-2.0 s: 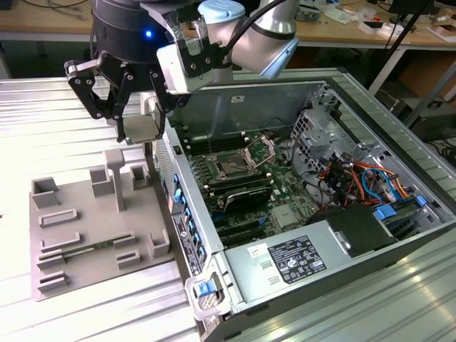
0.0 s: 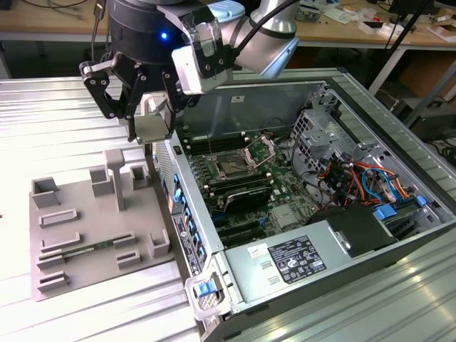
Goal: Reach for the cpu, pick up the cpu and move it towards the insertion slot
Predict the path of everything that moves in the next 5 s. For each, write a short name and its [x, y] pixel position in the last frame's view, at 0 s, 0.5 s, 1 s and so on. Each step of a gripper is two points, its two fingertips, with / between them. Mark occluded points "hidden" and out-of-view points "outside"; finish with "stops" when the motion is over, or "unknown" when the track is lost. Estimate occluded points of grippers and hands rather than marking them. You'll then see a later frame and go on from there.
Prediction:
square silver CPU: [151, 128] [154, 128] [156, 128] [158, 128] [161, 128] [163, 128] [166, 128] [168, 128] [171, 128] [173, 128] [175, 128]
gripper: [167, 128]/[134, 134] [170, 128]/[137, 134] [172, 128]/[140, 134] [174, 128]/[142, 134] [177, 128]/[145, 133] [179, 128]/[147, 133] [181, 128]/[150, 133] [183, 128]/[152, 133] [186, 128]/[155, 133] stops

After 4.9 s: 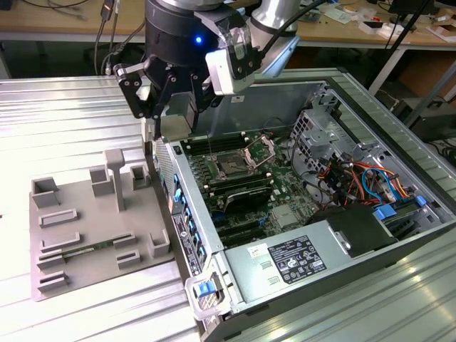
square silver CPU: [175, 128] [177, 128] [179, 128] [181, 128] [183, 128] [185, 128] [187, 128] [189, 128] [191, 128] stops
gripper: [189, 128]/[159, 133] [191, 128]/[161, 133] [193, 128]/[163, 133] [195, 128]/[165, 133] [197, 128]/[167, 133] [199, 128]/[169, 133] [201, 128]/[171, 133] [203, 128]/[173, 133] [204, 128]/[175, 133] stops

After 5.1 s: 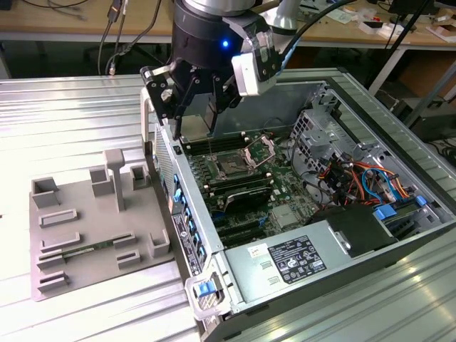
square silver CPU: [194, 128] [195, 128] [197, 128] [198, 128] [200, 128] [202, 128] [204, 128] [206, 128] [208, 128] [211, 128] [213, 128]
gripper: [207, 128]/[178, 133] [208, 128]/[179, 133] [209, 128]/[181, 133] [211, 128]/[182, 133] [212, 128]/[184, 133] [214, 128]/[186, 133] [216, 128]/[188, 133] [218, 128]/[191, 133] [221, 128]/[193, 133] [223, 128]/[196, 133] [225, 128]/[198, 133]

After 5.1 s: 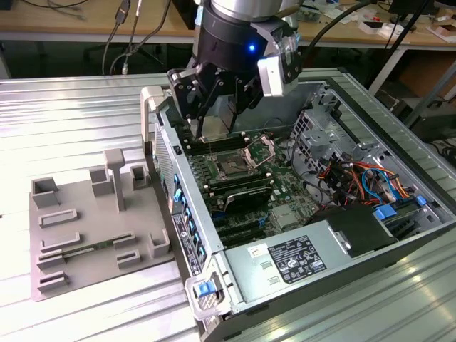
square silver CPU: [214, 128] [216, 128] [218, 128] [220, 128] [223, 128] [225, 128] [227, 128] [230, 128] [232, 128] [235, 128] [237, 128]
gripper: [226, 128]/[199, 133] [227, 128]/[201, 133] [229, 129]/[202, 133] [231, 129]/[204, 134] [234, 129]/[208, 133] [236, 129]/[210, 133] [239, 129]/[213, 133] [240, 129]/[215, 133] [243, 129]/[217, 133] [245, 129]/[220, 133] [247, 129]/[222, 133]

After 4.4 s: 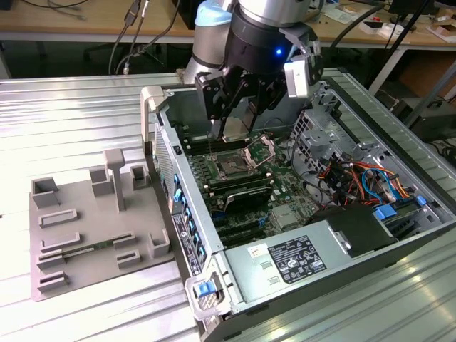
square silver CPU: [234, 128] [236, 128] [239, 128] [241, 128] [243, 128] [245, 128] [247, 128] [248, 128] [251, 128] [256, 129] [259, 129]
gripper: [245, 129]/[219, 133] [247, 129]/[222, 133] [249, 129]/[224, 133] [251, 129]/[226, 133] [253, 129]/[228, 133] [255, 129]/[230, 133] [256, 129]/[232, 133] [258, 129]/[234, 133] [259, 129]/[236, 133] [262, 129]/[239, 133] [268, 129]/[245, 133]

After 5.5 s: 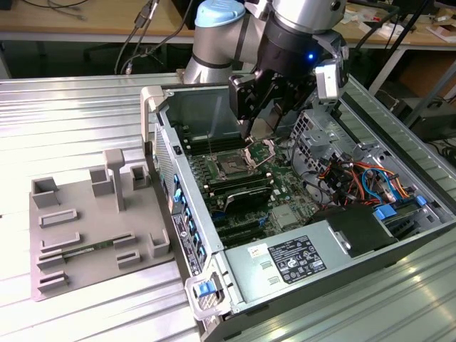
square silver CPU: [260, 129] [261, 129] [262, 129] [263, 129] [264, 129] [265, 129] [267, 129] [268, 129] stops
gripper: [269, 129]/[246, 133] [270, 129]/[247, 133] [271, 129]/[248, 133] [272, 129]/[249, 133] [273, 129]/[250, 133] [274, 129]/[251, 133] [275, 129]/[252, 133] [276, 129]/[253, 134] stops

